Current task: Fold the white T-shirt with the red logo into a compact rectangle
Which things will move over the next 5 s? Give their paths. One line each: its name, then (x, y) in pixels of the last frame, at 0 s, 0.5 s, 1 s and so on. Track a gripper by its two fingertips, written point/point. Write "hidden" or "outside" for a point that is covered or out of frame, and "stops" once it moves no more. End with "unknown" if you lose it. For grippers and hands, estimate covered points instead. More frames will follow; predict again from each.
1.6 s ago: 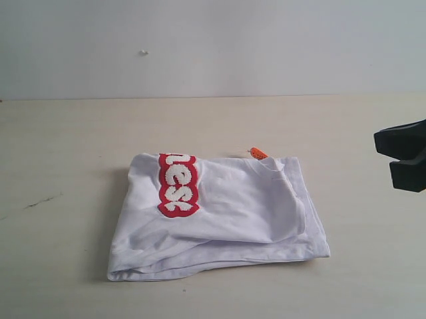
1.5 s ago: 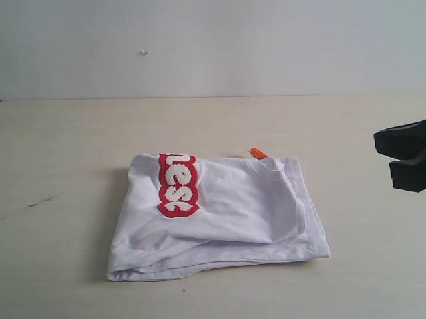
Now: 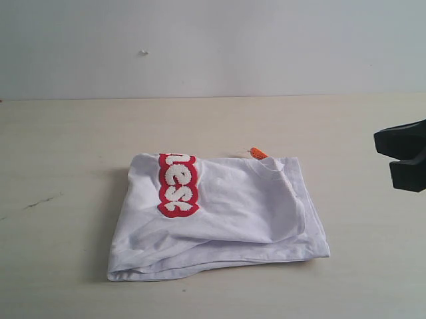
robot's right gripper: (377, 140)/(378, 139) (402, 113)/(403, 113) outside outside outside outside outside outside outside outside outside

